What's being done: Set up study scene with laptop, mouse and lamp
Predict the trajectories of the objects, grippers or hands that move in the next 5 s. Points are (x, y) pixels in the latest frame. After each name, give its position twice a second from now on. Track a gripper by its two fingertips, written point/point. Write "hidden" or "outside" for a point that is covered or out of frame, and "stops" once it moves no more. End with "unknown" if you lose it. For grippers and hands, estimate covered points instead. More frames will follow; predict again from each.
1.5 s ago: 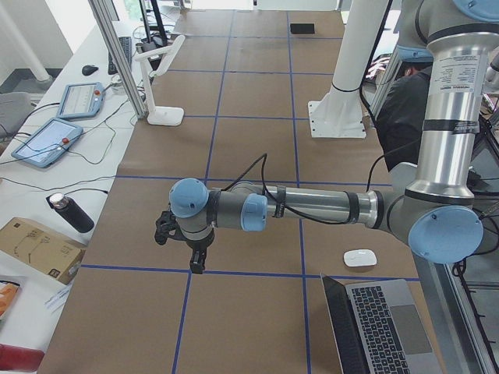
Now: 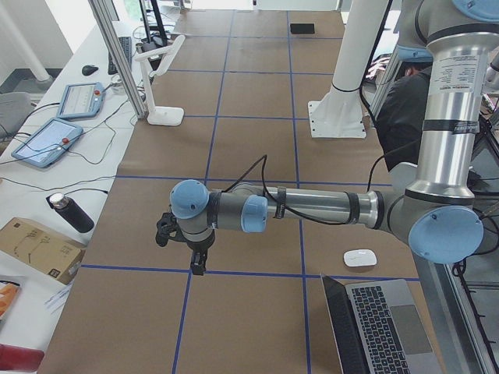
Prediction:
robot's left gripper: (202, 269)/(208, 241) (205, 271)/(209, 243) (219, 287)/(213, 259) (268, 307)/(249, 284) (315, 321)/(286, 304) (335, 328)/(303, 316) (339, 332)/(306, 325) (342, 335)/(309, 329) (342, 337)/(309, 331) (346, 337)/(313, 332) (348, 336)/(315, 332)

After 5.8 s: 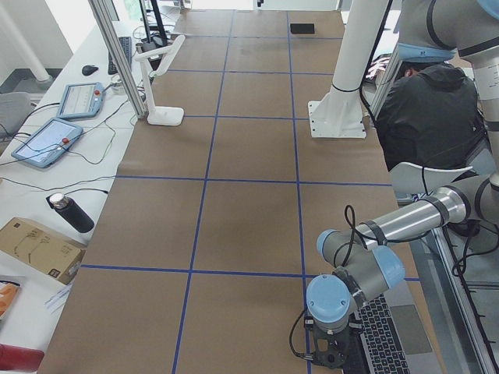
grey laptop: (380, 330) (380, 332) (375, 332) (360, 330) (344, 328) (318, 307) (289, 282) (270, 251) (261, 216) (259, 190) (261, 171)
robot's left gripper: (342, 333)/(326, 331) (336, 323)/(333, 323) (338, 319)/(336, 319) (331, 303)/(329, 303) (312, 290)/(311, 289) (296, 272)/(294, 272) (269, 238)/(267, 238) (248, 194)/(247, 194) (238, 160)/(237, 160) (236, 132)/(234, 132) (239, 122)/(238, 122)

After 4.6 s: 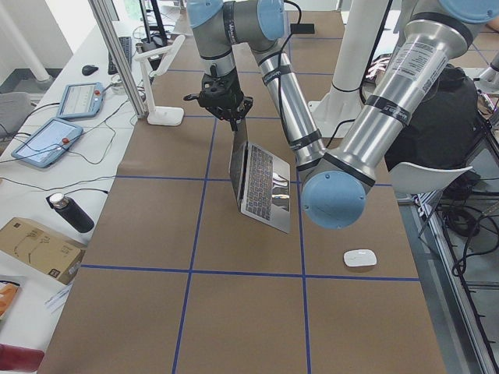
grey laptop: (259, 182) (262, 167) (265, 153) (270, 146) (270, 142) (267, 140) (261, 140) (256, 140) (252, 140) (248, 140) (245, 140)
robot's left gripper: (237, 129)/(236, 129) (240, 118)/(239, 118) (244, 107)/(243, 107) (248, 102)/(247, 102) (248, 95)/(247, 95) (243, 98)/(242, 98) (235, 100)/(235, 100) (228, 105)/(227, 106) (223, 109)/(222, 109) (220, 111)/(219, 111) (217, 111)/(217, 111)

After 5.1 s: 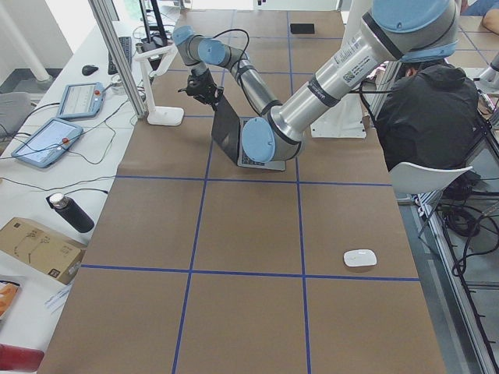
grey laptop: (245, 140) (242, 140) (240, 140) (237, 140) (235, 140) stops
robot's left gripper: (217, 111)/(216, 111) (213, 113)/(212, 113) (211, 114)/(210, 114) (208, 113)/(207, 113) (206, 112)/(206, 112) (211, 112)/(200, 113) (213, 110)/(194, 112) (214, 112)/(194, 110) (220, 119)/(202, 112) (217, 121)/(205, 109) (213, 123)/(209, 109)
robot's right gripper: (261, 6)/(265, 3) (261, 6)/(265, 3) (261, 6)/(265, 3) (260, 6)/(265, 3) (260, 6)/(264, 3) (260, 6)/(264, 3) (260, 6)/(264, 3) (259, 5)/(263, 2) (258, 5)/(262, 2) (257, 9)/(260, 6) (262, 16)/(261, 13)

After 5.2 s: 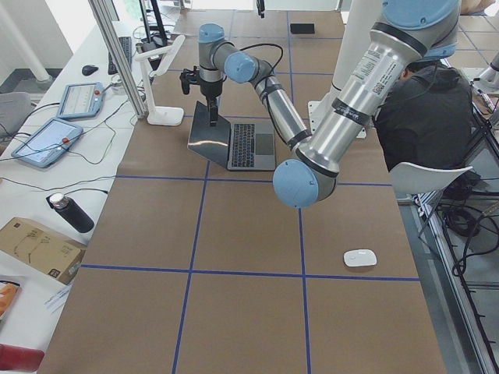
robot's left gripper: (213, 126)/(210, 111) (211, 126)/(210, 110) (213, 134)/(215, 118) (215, 145)/(218, 129) (215, 145)/(218, 128) (215, 144)/(218, 128) (215, 144)/(218, 128) (215, 143)/(218, 127) (215, 142)/(218, 126) stops
robot's right gripper: (264, 18)/(261, 16) (271, 24)/(266, 22) (281, 27)/(274, 26) (289, 28)/(282, 28) (295, 27)/(287, 28) (297, 26)/(290, 27) (300, 25)/(292, 27) (301, 25)/(293, 27) (301, 26)/(294, 27) (301, 27)/(298, 27) (299, 25)/(299, 25)

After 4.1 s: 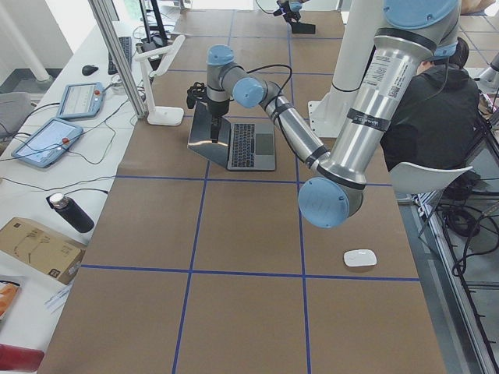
black mouse pad: (302, 28) (300, 24) (298, 20) (294, 17) (285, 18) (276, 21) (270, 33) (265, 46) (261, 63) (258, 81) (255, 93)
robot's left gripper: (215, 142)/(218, 126) (215, 141)/(218, 124) (215, 138)/(217, 122) (215, 140)/(217, 124) (218, 155)/(222, 139) (228, 178)/(235, 162) (232, 197)/(241, 181) (233, 203)/(241, 186) (233, 204)/(241, 187) (232, 207)/(240, 189) (232, 209)/(240, 191)
robot's right gripper: (301, 26)/(295, 27) (300, 27)/(299, 27) (298, 24)/(298, 24) (294, 11)/(294, 11) (286, 8)/(286, 8) (274, 11)/(274, 11) (265, 25)/(265, 25) (261, 44)/(261, 44) (257, 62)/(257, 62) (252, 77)/(252, 77) (246, 91)/(246, 91)

